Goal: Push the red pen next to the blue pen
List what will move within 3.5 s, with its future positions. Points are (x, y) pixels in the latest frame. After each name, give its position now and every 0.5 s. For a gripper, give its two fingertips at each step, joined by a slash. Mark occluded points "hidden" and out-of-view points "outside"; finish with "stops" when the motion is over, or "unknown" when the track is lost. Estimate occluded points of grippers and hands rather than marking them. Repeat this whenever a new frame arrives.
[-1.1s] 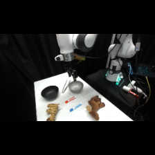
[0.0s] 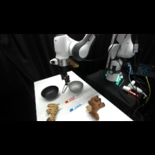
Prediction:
red marker pen: (71, 100) (71, 100) (71, 100) (71, 100) (71, 100) (72, 101) (75, 105) (77, 108)
blue marker pen: (76, 107) (76, 107) (76, 107) (76, 107) (76, 107) (76, 108) (77, 110) (79, 111)
black robot gripper: (66, 84)/(67, 85) (66, 88)/(67, 88) (66, 91)/(67, 92) (67, 95)/(68, 95) (69, 97)/(70, 98) (71, 99)/(72, 100) (75, 101)/(75, 102) (78, 103)/(79, 104)

